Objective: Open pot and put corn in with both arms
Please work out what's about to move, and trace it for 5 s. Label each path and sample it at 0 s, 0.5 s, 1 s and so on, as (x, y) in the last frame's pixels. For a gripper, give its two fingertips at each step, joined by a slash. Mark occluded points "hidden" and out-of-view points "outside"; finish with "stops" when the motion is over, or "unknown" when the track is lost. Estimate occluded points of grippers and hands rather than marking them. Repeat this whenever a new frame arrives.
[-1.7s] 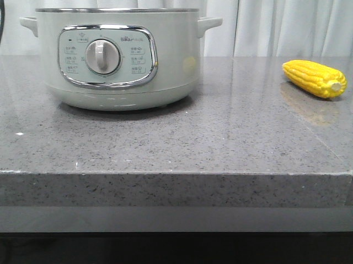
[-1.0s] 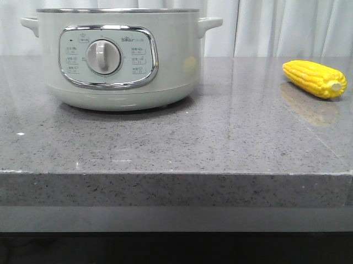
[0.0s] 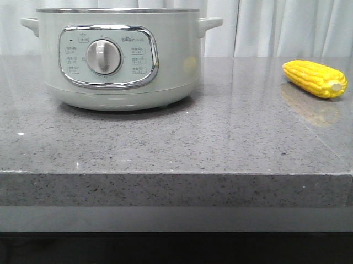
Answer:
yellow corn cob: (315, 79) (315, 79) (315, 79) (317, 79) (317, 27) hidden hidden (135, 8) hidden hidden hidden
robot's right gripper: outside (345, 3)/outside (313, 52)/(342, 54) (306, 80)/(327, 82) (305, 42)/(327, 44) outside outside (137, 9)/(159, 15) (133, 13)/(163, 22) outside outside

